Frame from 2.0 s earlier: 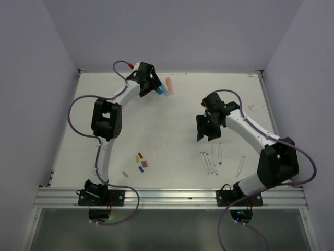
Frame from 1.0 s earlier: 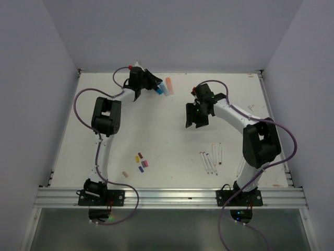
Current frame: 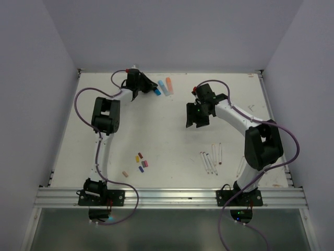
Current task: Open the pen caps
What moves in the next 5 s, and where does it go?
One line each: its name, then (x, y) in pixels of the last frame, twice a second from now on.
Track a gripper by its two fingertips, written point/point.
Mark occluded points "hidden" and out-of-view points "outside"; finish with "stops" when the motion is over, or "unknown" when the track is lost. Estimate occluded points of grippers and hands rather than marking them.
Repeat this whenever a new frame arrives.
black highlighter with blue tip: (153, 87) (150, 98) (149, 105) (149, 106) (149, 106) (149, 106) (149, 106) (149, 106) (155, 107) (170, 112) (180, 124)
bright blue square cap: (157, 92) (151, 104) (147, 111) (146, 111) (146, 111) (146, 111) (146, 111) (146, 111) (152, 113) (167, 120) (176, 132)
robot's left gripper: (157, 86)/(157, 86) (155, 97)/(155, 97) (159, 115)/(160, 115) (147, 87)/(156, 84) (135, 104)/(144, 104) (139, 108)/(148, 108) (142, 111)/(151, 112) (144, 112)/(149, 113) (145, 118)/(147, 118) (170, 127)/(172, 127) (176, 134)/(178, 135)
robot's right gripper: (187, 126)/(196, 126) (185, 125)/(194, 125) (174, 126)/(183, 126) (178, 127)/(187, 127) (183, 132)/(192, 132) (184, 134)/(194, 134) (185, 137)/(195, 136) (186, 136)/(196, 136) (184, 133)/(201, 135) (177, 128)/(188, 132) (178, 124)/(185, 127)

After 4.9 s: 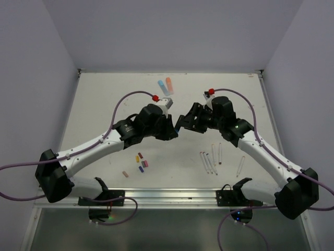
black highlighter with blue tip: (179, 124) (182, 122) (178, 123) (175, 125) (177, 125) (176, 123) (175, 115) (180, 112) (187, 135) (185, 149) (178, 144)
bright blue square cap: (175, 132) (179, 130) (176, 133) (174, 134) (174, 135) (173, 133) (171, 137) (172, 149) hidden hidden hidden
robot's left gripper: (174, 134)/(177, 135) (178, 133)/(180, 134) (170, 136)/(181, 139) (175, 137)/(178, 138) (177, 140)/(178, 140) (176, 137)/(176, 138) (174, 135)/(175, 135) (175, 151)/(174, 153) (165, 149)/(167, 149) (165, 153)/(167, 153) (171, 145)/(173, 145)
robot's right gripper: (178, 124)/(185, 126) (178, 125)/(180, 126) (176, 126)/(177, 127) (172, 129)/(173, 129) (173, 130)/(173, 130) (174, 126)/(174, 126) (170, 122)/(170, 123) (175, 101)/(175, 102) (184, 134)/(186, 135) (182, 152)/(184, 153) (176, 146)/(178, 147)

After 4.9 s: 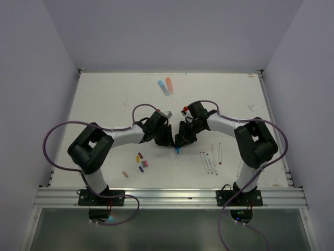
robot's left gripper: (172, 145)/(174, 145) (169, 144)/(171, 144) (165, 142)/(170, 142) (161, 140)/(169, 140) (148, 125)/(160, 125) (151, 97)/(162, 95) (156, 91)/(170, 88) (167, 82)/(168, 82) (167, 86)/(168, 85) (166, 92)/(167, 91) (164, 97)/(165, 97)
robot's right gripper: (176, 146)/(177, 146) (178, 148)/(179, 148) (176, 144)/(181, 145) (175, 143)/(183, 144) (177, 138)/(187, 138) (180, 132)/(191, 132) (180, 133)/(191, 133) (183, 135)/(194, 136) stops

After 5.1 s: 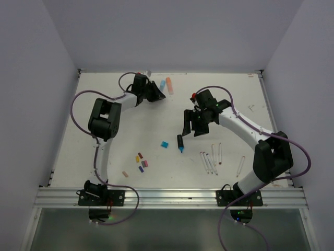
pale blue highlighter: (161, 90) (161, 90) (161, 90) (161, 90) hidden hidden hidden hidden (154, 98) (161, 117) (159, 122)
pale blue rounded cap: (162, 84) (162, 84) (162, 84) (163, 84) hidden hidden hidden hidden (156, 92) (163, 110) (162, 114)
robot's left gripper: (164, 97)/(165, 97) (151, 87)/(160, 85) (149, 89)/(161, 89) (150, 91)/(162, 92) (155, 91)/(167, 93) (154, 94)/(164, 96) (158, 94)/(162, 95) (153, 97)/(156, 97) (149, 102)/(152, 102) (154, 127)/(157, 127) (154, 130)/(157, 130)
robot's right gripper: (183, 135)/(194, 135) (183, 134)/(194, 134) (184, 136)/(195, 137) (184, 135)/(195, 136) (184, 135)/(195, 136) (185, 136)/(195, 137) (185, 136)/(196, 137) (185, 136)/(196, 137) (181, 133)/(191, 135) (173, 126)/(181, 129) (165, 121)/(170, 125)

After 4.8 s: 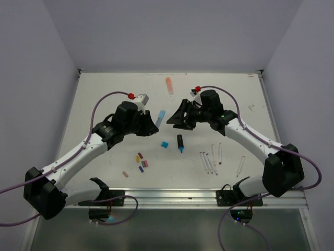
pale blue highlighter: (159, 122) (159, 121) (159, 121) (158, 121) (161, 133) (159, 135) (160, 137) (160, 139) (166, 169) (180, 150) (186, 140)
pale blue rounded cap: (162, 115) (162, 114) (162, 114) (160, 114) (162, 123) (159, 124) (160, 125) (159, 127) (148, 112) (154, 127) (155, 139)
robot's left gripper: (155, 129)/(158, 130) (155, 129)/(158, 129) (155, 129)/(158, 129) (153, 129)/(161, 130) (145, 125)/(157, 123) (159, 125)/(163, 125) (161, 126)/(161, 126) (159, 126)/(159, 126) (148, 112)/(149, 112) (155, 129)/(156, 129) (156, 142)/(158, 141)
robot's right gripper: (168, 122)/(174, 126) (159, 125)/(164, 129) (156, 122)/(161, 126) (156, 124)/(157, 124) (160, 135)/(161, 135) (157, 135)/(158, 136) (158, 138)/(158, 138) (158, 141)/(159, 141) (164, 174)/(165, 174) (179, 151)/(181, 151) (186, 142)/(188, 142)

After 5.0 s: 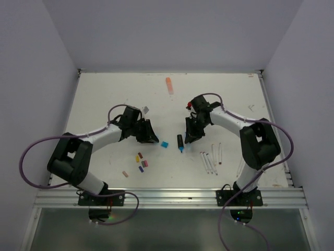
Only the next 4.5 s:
pale blue rounded cap: (156, 140) (166, 138) stops
orange highlighter: (170, 86) (170, 86) (170, 86) (170, 86) (170, 86) (170, 86) hidden hidden (161, 85) (147, 88)
robot's left gripper: (156, 141)/(158, 141) (153, 138)/(159, 137) (148, 136)/(157, 134) (150, 111)/(162, 109) (145, 118)/(160, 114) (143, 122)/(158, 120) (143, 124)/(158, 121) (144, 125)/(159, 122) (142, 128)/(156, 122) (135, 127)/(149, 119)
robot's right gripper: (186, 142)/(188, 142) (186, 142)/(188, 142) (183, 142)/(188, 142) (178, 125)/(187, 125) (170, 100)/(185, 97) (165, 93)/(180, 90) (165, 93)/(178, 89) (165, 92)/(172, 90) (167, 89)/(167, 89) (164, 86)/(168, 86)

